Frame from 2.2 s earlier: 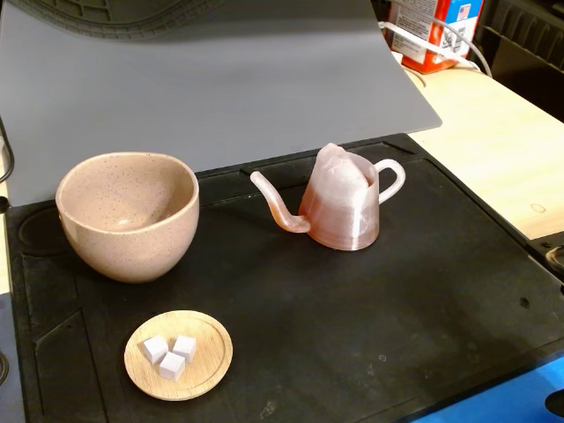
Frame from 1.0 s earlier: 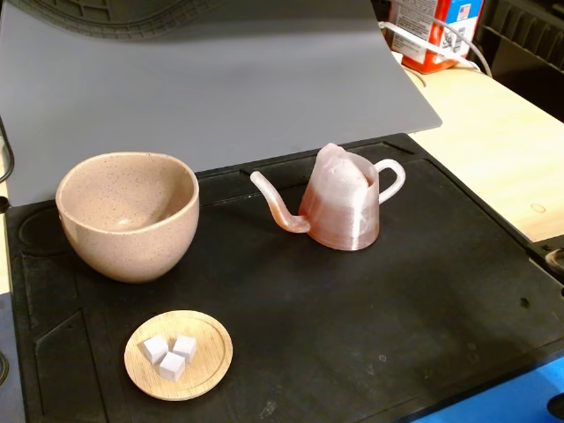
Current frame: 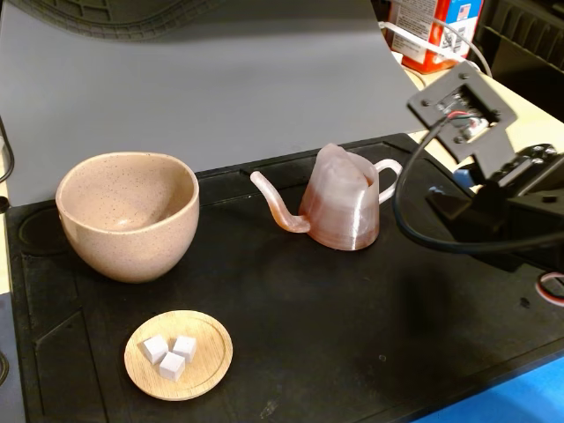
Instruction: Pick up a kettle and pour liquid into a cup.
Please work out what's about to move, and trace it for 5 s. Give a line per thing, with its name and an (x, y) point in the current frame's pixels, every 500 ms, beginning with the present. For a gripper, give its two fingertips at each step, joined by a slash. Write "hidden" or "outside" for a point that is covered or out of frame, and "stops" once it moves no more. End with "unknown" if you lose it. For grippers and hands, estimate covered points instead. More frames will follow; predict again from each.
translucent pink kettle: (336, 201) (336, 201) (336, 201) (336, 201) (334, 193) (327, 158) (328, 133) (297, 126) (297, 132) (278, 133) (259, 133)
gripper: (437, 179)/(420, 188) (393, 162)/(369, 176) (383, 163)/(361, 180) (389, 160)/(383, 164) (394, 151)/(393, 152) (391, 103)/(389, 104) (399, 77)/(398, 78) (360, 74)/(358, 75) (358, 82)/(357, 83) (347, 72)/(346, 73) (324, 76)/(322, 77)

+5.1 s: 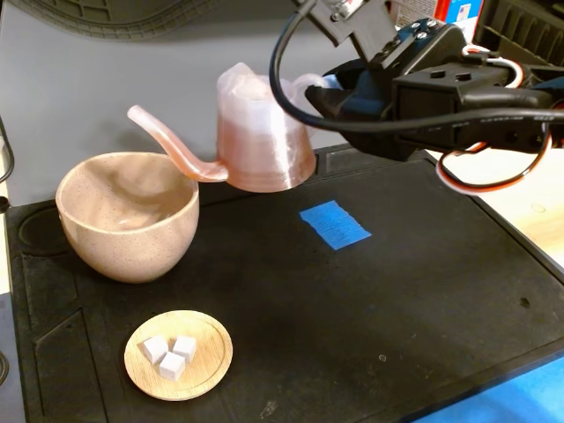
translucent pink kettle: (256, 133) (262, 133) (271, 126) (269, 124) (262, 120) (263, 115) (263, 115) (256, 114) (271, 108) (321, 118) (344, 183)
gripper: (318, 78)/(316, 79) (309, 74)/(308, 76) (327, 66)/(325, 68) (318, 57)/(317, 59) (296, 35)/(295, 37) (293, 30)/(292, 31) (291, 30)/(290, 32) (291, 30)/(291, 32) (323, 42)/(322, 44) (379, 85)/(378, 85) (400, 140)/(399, 141)

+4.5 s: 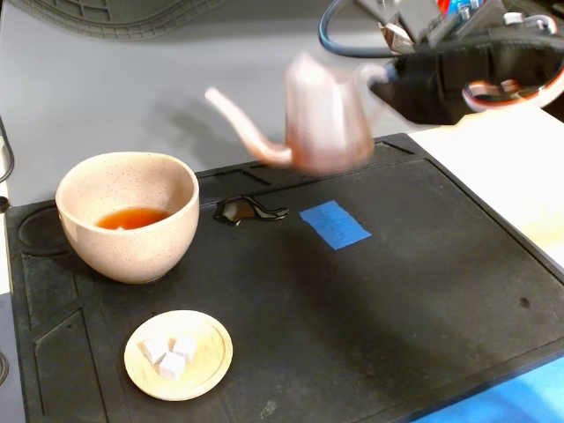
translucent pink kettle: (321, 118) (344, 183) (329, 190) (318, 195) (325, 192) (331, 193) stops
gripper: (379, 85)/(378, 85) (400, 140)/(399, 141) (381, 161)/(380, 162) (385, 160)/(384, 161) (388, 152)/(387, 153) (391, 159)/(390, 159) (387, 162)/(372, 174) (383, 163)/(356, 185) (381, 170)/(360, 187) (399, 178)/(378, 196) (454, 161)/(443, 167)

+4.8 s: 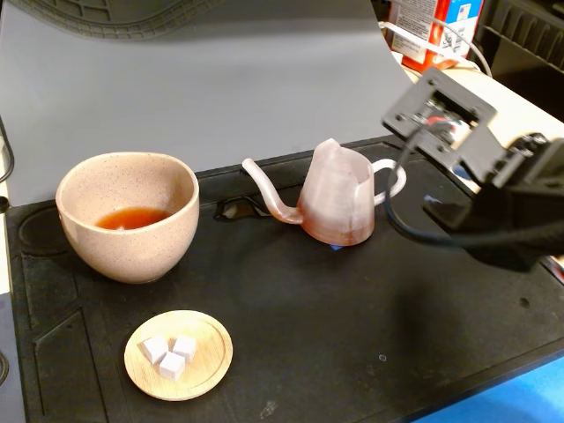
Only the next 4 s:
gripper: (433, 183)/(414, 199) (475, 147)/(475, 148) (502, 200)/(502, 200) (547, 355)/(547, 355) outside stops

